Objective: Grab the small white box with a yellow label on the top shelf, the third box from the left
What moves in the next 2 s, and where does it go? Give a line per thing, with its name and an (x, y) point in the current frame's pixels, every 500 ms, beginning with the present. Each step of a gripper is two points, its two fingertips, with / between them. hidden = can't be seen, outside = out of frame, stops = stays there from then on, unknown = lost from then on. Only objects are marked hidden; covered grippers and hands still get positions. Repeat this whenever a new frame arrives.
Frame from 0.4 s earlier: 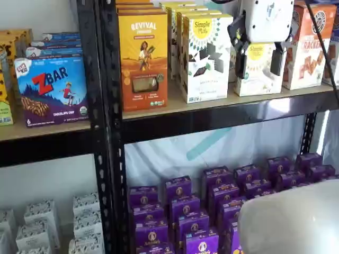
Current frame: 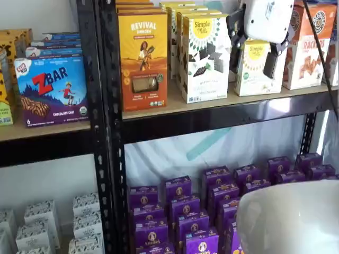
robot gripper: (234, 72)/(269, 77) (240, 76)/(275, 75) (241, 77)/(276, 75) (244, 74)/(277, 70) (247, 68)/(279, 61)

